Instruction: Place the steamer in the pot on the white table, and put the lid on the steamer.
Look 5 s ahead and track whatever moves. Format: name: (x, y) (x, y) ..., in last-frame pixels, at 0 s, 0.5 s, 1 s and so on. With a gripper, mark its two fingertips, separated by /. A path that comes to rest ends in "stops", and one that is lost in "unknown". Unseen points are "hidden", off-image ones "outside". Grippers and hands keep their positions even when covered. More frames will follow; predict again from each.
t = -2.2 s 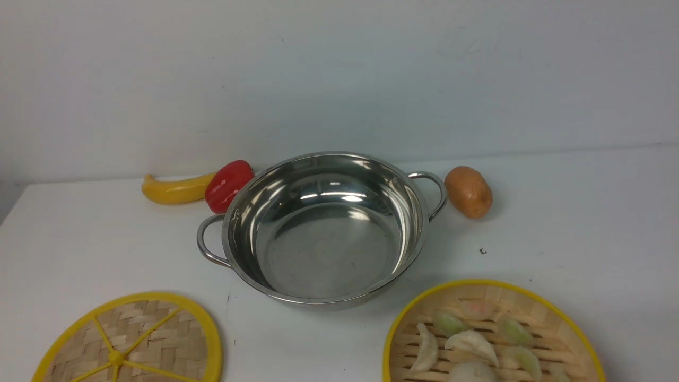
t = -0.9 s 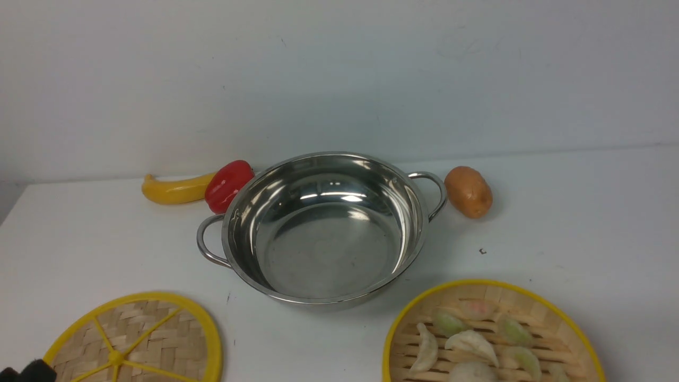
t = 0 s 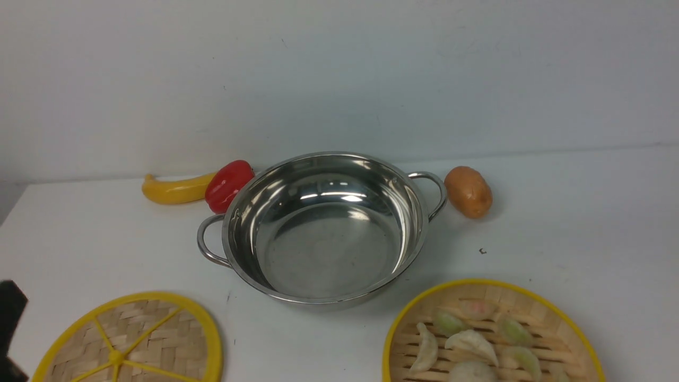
bamboo steamer with dumplings: (494, 366) (506, 369) (517, 373) (502, 356) (383, 258) (317, 206) (324, 221) (320, 227) stops
yellow-rimmed woven lid: (124, 368) (124, 368) (124, 368) (124, 368) (124, 368) (124, 368) (124, 368) (124, 368) (124, 368) (100, 344) (142, 258)
robot's left gripper: outside (9, 375)/(41, 369) (41, 367)/(70, 363) (42, 368)/(71, 363) (47, 367)/(76, 362) (50, 367)/(78, 362) (56, 362)/(84, 356) (57, 359)/(85, 354) (82, 335)/(117, 328) (121, 341)/(132, 338) (118, 143)/(131, 143)
robot's right gripper: outside (635, 340)/(661, 338) (576, 360)/(596, 357) (615, 338)/(622, 336) (503, 147)/(509, 145) (374, 163)/(379, 160) (392, 187)/(397, 185) (370, 197)/(389, 190) (387, 96)/(420, 88) outside outside

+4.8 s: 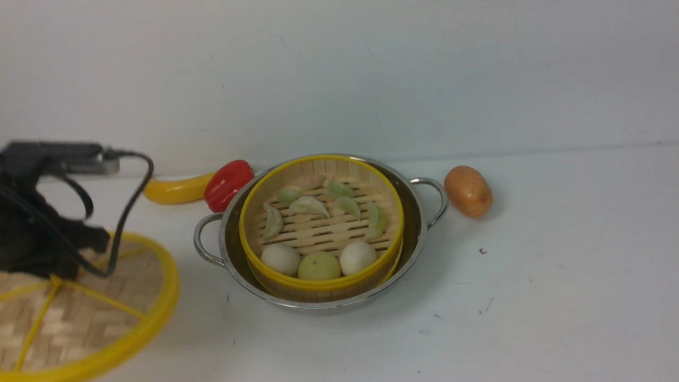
yellow-rimmed woven lid: (65, 309) (259, 181) (314, 219) (320, 211) (318, 199) (321, 207) (325, 214) (321, 213) (315, 211) stops
robot's left gripper: (79, 260)/(92, 259) (270, 127)/(281, 130) (333, 173)/(342, 178) (339, 166)/(348, 171) (336, 152)/(346, 157) (343, 151)/(352, 155) (342, 171)/(351, 175) (338, 172)/(347, 176) (331, 170)/(340, 174) (329, 167)/(338, 171) (328, 174)/(337, 178)

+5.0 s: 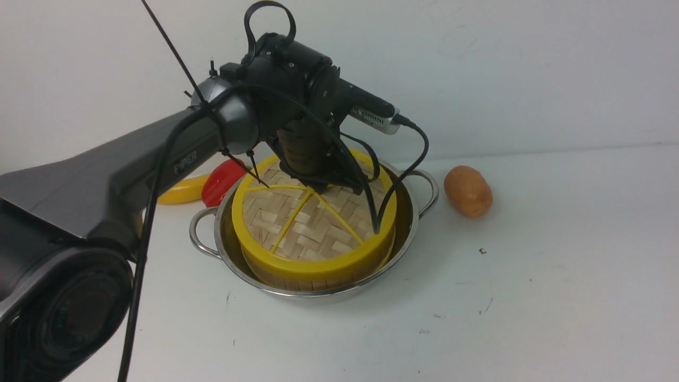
robot's left gripper: (328, 174)/(337, 178) (324, 167)/(341, 175) (308, 139)/(342, 155) (215, 80)/(215, 80) (70, 244)/(70, 244) (30, 253)/(35, 254) outside stops

